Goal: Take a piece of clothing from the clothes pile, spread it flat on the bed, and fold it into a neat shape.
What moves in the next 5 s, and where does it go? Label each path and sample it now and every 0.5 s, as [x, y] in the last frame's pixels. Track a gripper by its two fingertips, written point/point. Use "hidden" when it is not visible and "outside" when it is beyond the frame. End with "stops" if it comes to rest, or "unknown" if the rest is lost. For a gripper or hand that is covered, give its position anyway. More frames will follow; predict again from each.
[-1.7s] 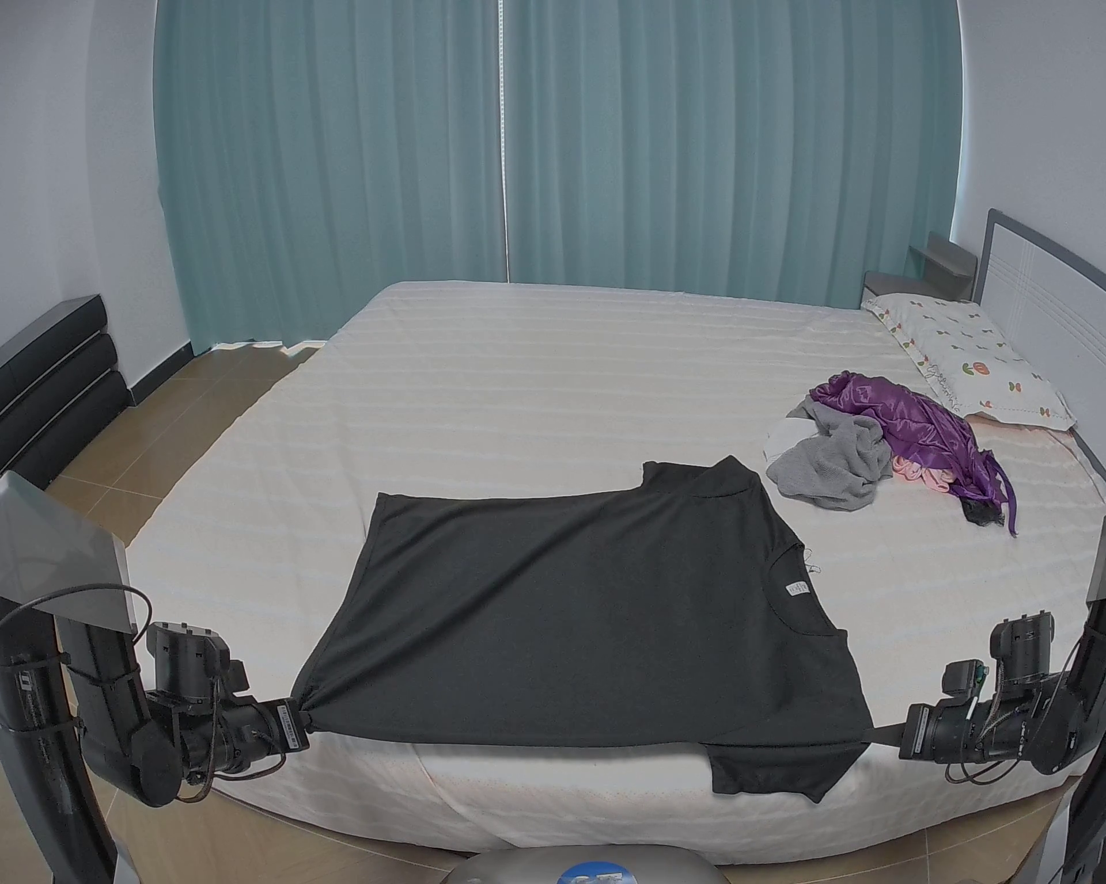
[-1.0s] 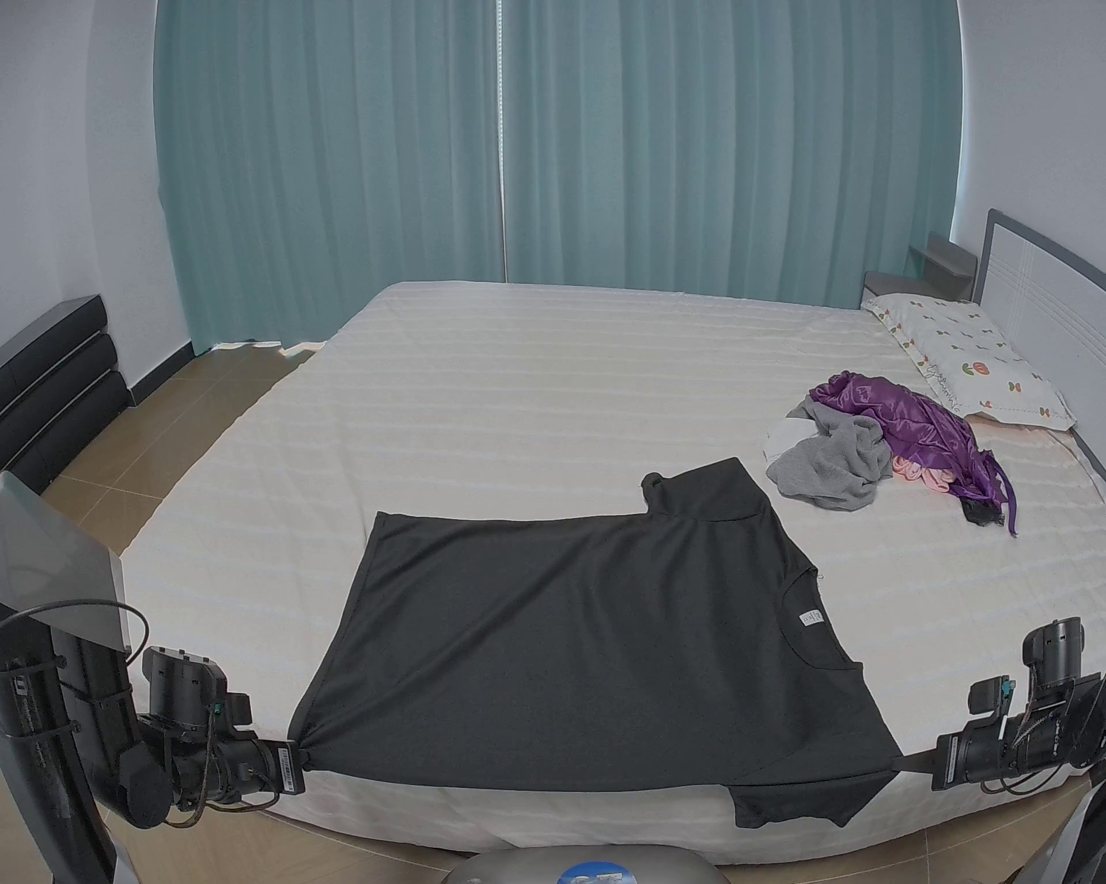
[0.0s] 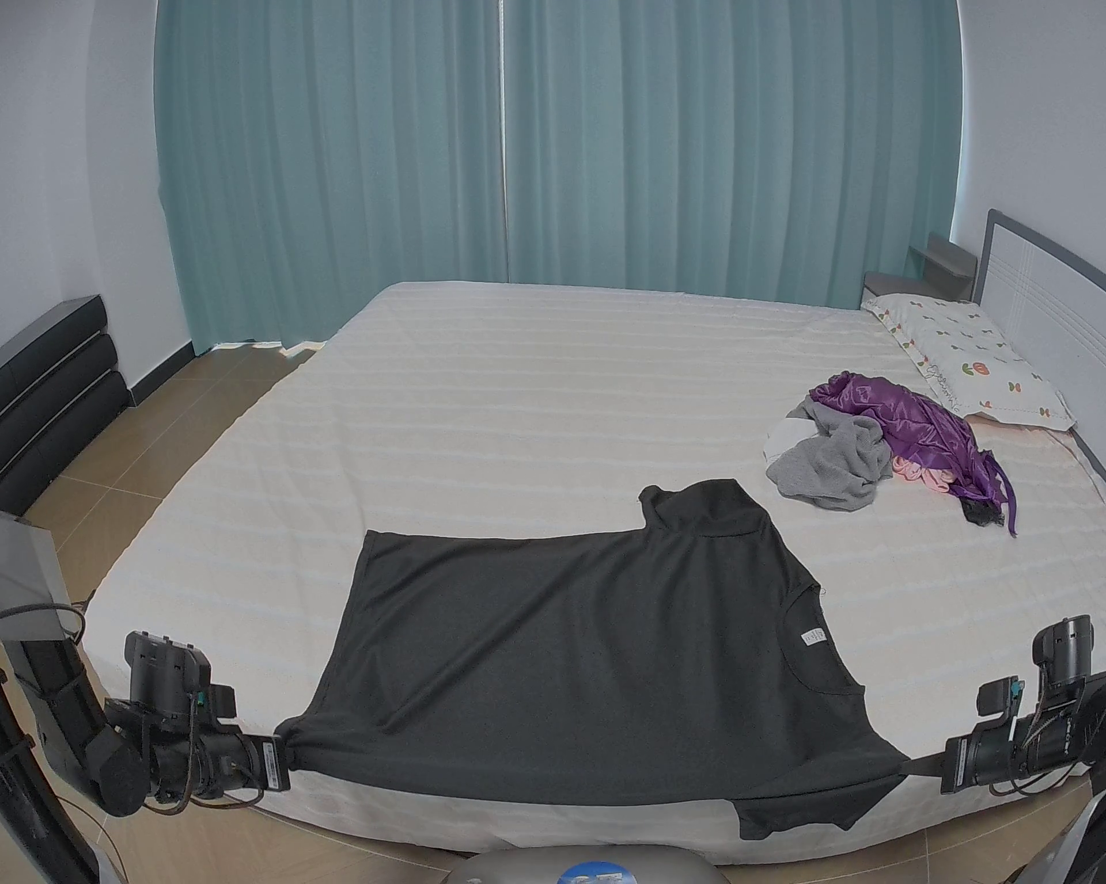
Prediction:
black T-shirt: [612, 670] [608, 642] [605, 631] [603, 632] [603, 632] [603, 632] [604, 643] [605, 653] stops
robot's left gripper: [282, 751]/[287, 752] [293, 670]/[298, 668] [309, 648]/[313, 647] [331, 639]/[335, 638] [343, 640]/[347, 638] [314, 652]/[370, 617] [309, 653]/[361, 607] [342, 678]/[401, 633] [372, 677]/[436, 636] [361, 632]/[414, 582] [338, 623]/[382, 570]
robot's right gripper: [903, 769]/[905, 768] [898, 689]/[900, 689] [881, 668]/[884, 668] [855, 649]/[857, 649] [834, 646]/[838, 648] [814, 648]/[858, 674] [836, 624]/[868, 665] [829, 653]/[862, 694] [826, 657]/[858, 701] stops

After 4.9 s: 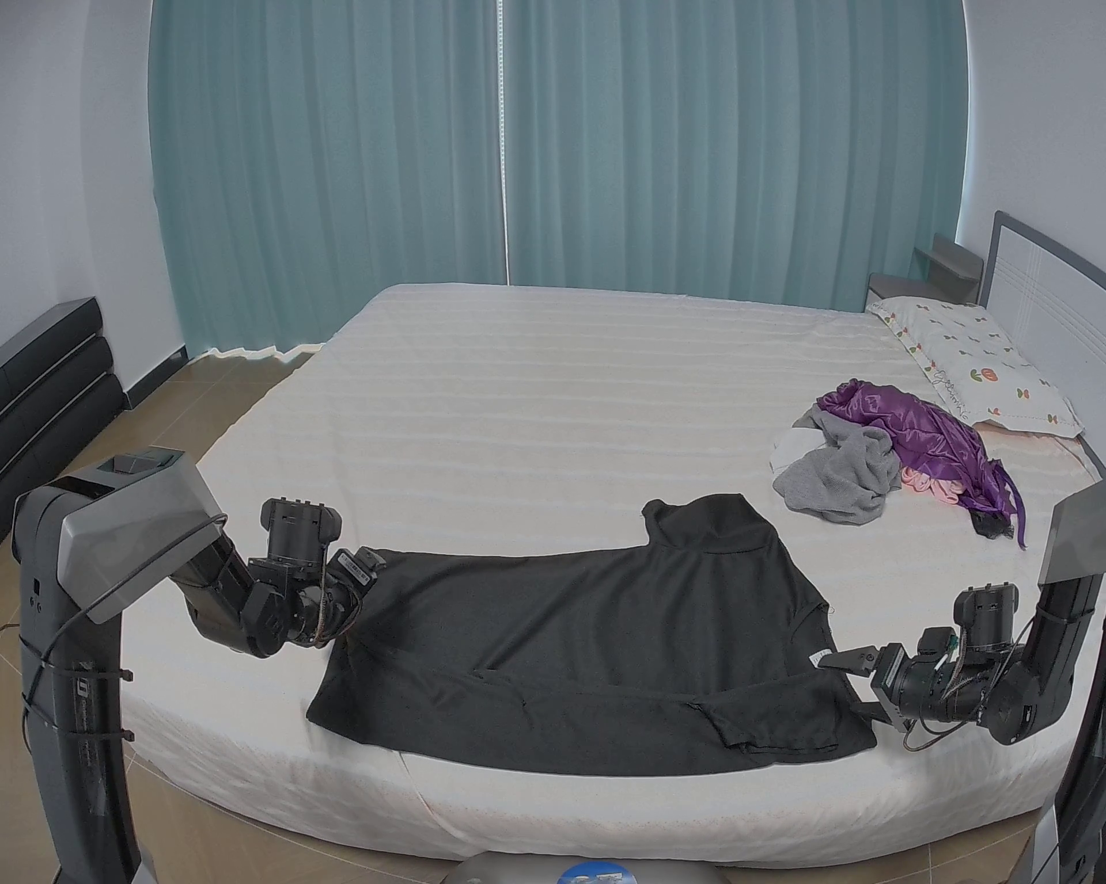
robot's left gripper: [338, 618]/[381, 563] [337, 639]/[388, 593] [345, 634]/[378, 610] [347, 626]/[350, 624] [333, 627]/[336, 625] [330, 631]/[333, 628] [329, 630]/[332, 627] [325, 627]/[328, 625] [312, 632]/[315, 629] [289, 643]/[292, 641] [278, 657]/[281, 655]
robot's right gripper: [823, 663]/[854, 706] [820, 665]/[851, 707] [819, 666]/[851, 708] [819, 660]/[851, 701] [807, 642]/[844, 672] [792, 663]/[836, 675] [805, 672]/[822, 677] [823, 673]/[826, 673] [845, 675]/[847, 676] [863, 669]/[865, 670] [879, 670]/[881, 671]

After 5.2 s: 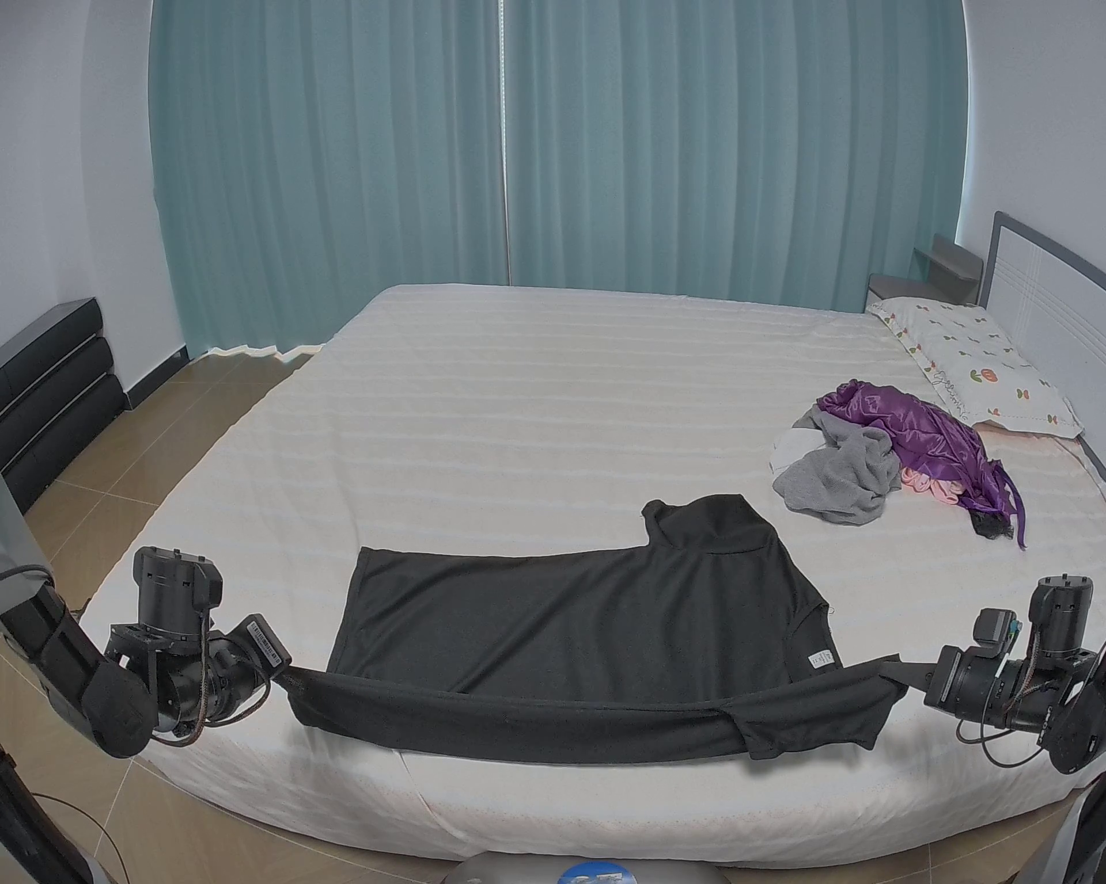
robot's left gripper: [273, 655]/[276, 653] [270, 674]/[274, 671] [278, 652]/[282, 649] [292, 633]/[295, 630] [298, 636]/[301, 633] [266, 664]/[269, 661] [256, 673]/[259, 671] [280, 637]/[283, 634] [310, 633]/[313, 630] [322, 639]/[326, 637] [314, 649]/[339, 632]
robot's right gripper: [884, 668]/[886, 669] [889, 692]/[891, 693] [893, 681]/[896, 682] [878, 654]/[880, 655] [864, 657]/[866, 658] [886, 688]/[888, 689] [894, 699]/[896, 700] [877, 662]/[879, 663] [850, 652]/[853, 653] [835, 656]/[838, 657] [815, 660]/[845, 673]

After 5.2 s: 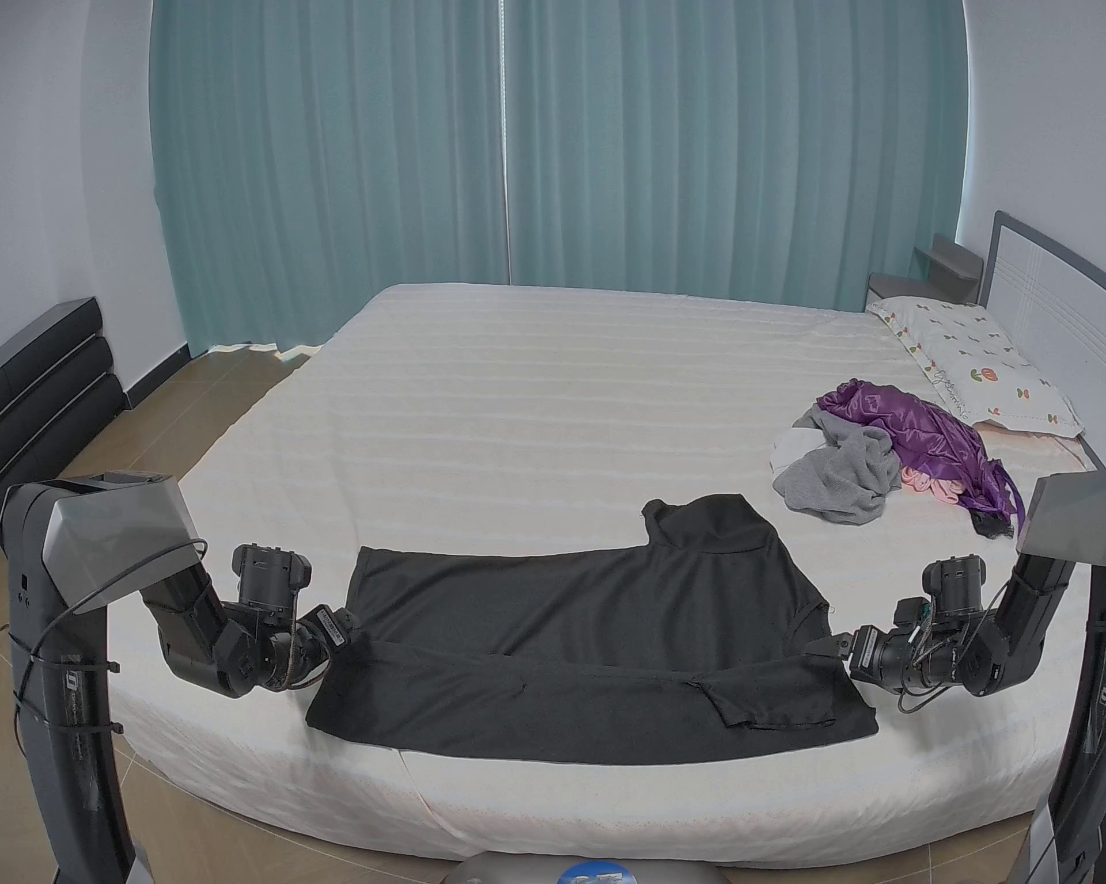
black T-shirt: [605, 649] [606, 657] [608, 668] stops
robot's left gripper: [300, 660]/[354, 622] [290, 647]/[339, 597] [295, 646]/[341, 592] [312, 594]/[359, 544] [339, 543]/[388, 503] [340, 567]/[387, 530] [344, 578]/[391, 541] [344, 559]/[391, 522] [350, 567]/[399, 533] [356, 569]/[389, 546] [355, 557]/[358, 554]
robot's right gripper: [809, 651]/[854, 675] [821, 617]/[854, 658] [816, 633]/[847, 675] stops

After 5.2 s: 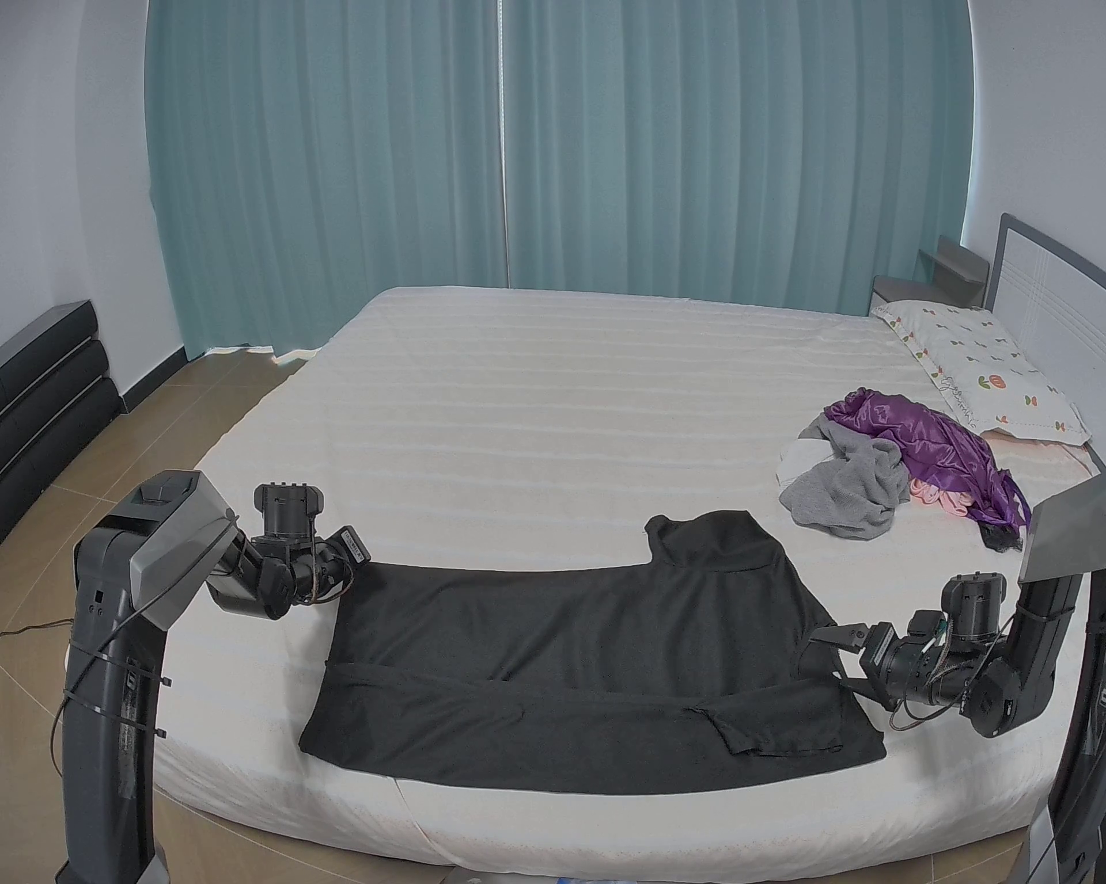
robot's right gripper: [815, 637]/[844, 681] [806, 616]/[837, 658] [757, 541]/[803, 574] [728, 523]/[781, 540] [734, 524]/[786, 542] [763, 542]/[766, 543] [772, 538]/[775, 539] [745, 527]/[792, 550] [767, 544]/[770, 545] [777, 540]/[780, 541] [796, 528]/[798, 530]

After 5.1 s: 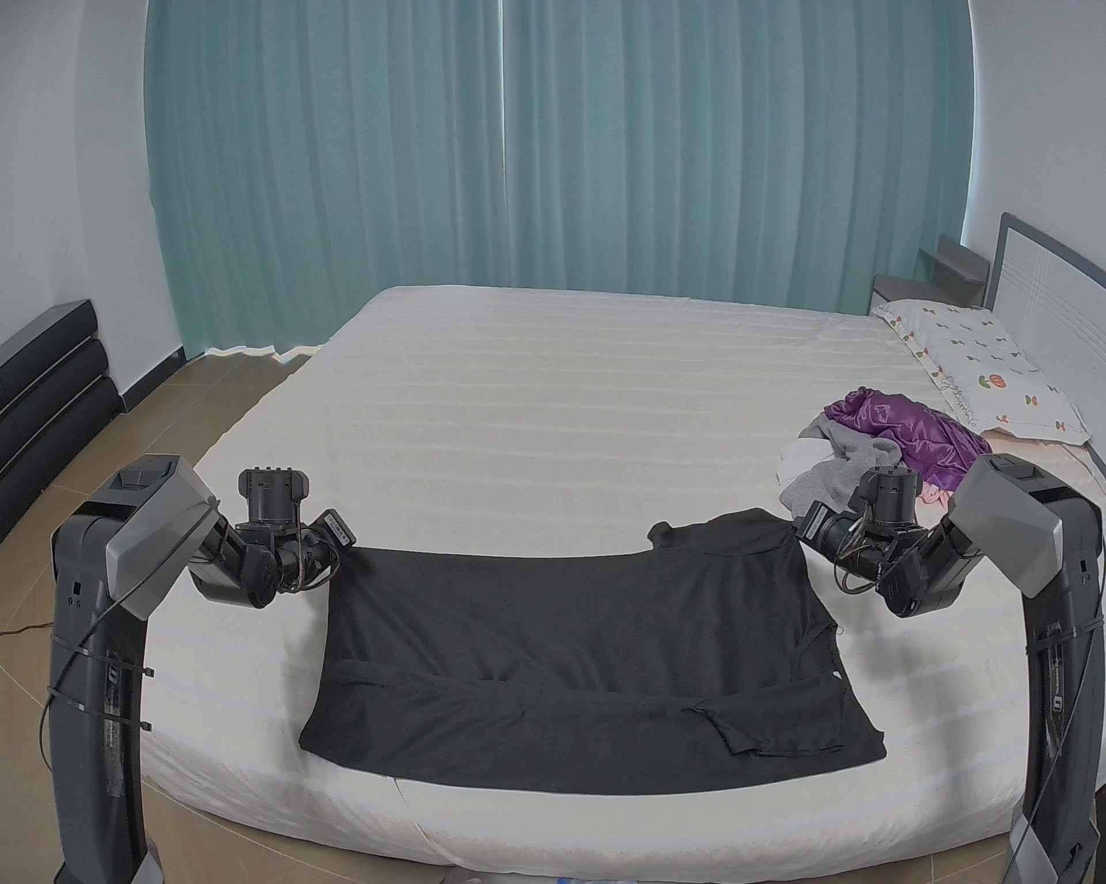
black T-shirt: [600, 665] [596, 660] [594, 661] [595, 671] [597, 684] [598, 695] stops
robot's left gripper: [338, 542]/[340, 539] [334, 532]/[337, 529] [331, 526]/[334, 523] [330, 549]/[333, 546] [321, 575]/[325, 573] [314, 610]/[317, 607] [313, 630]/[316, 627] [313, 648]/[317, 646] [291, 660]/[346, 630] [303, 610]/[356, 576] [336, 623]/[348, 618]
robot's right gripper: [799, 523]/[802, 525] [812, 515]/[814, 517] [818, 519]/[820, 521] [818, 550]/[820, 552] [830, 587]/[832, 589] [833, 619]/[835, 621] [838, 642]/[839, 643] [834, 664]/[836, 666] [816, 641]/[853, 668] [811, 591]/[843, 630] [808, 595]/[839, 635]

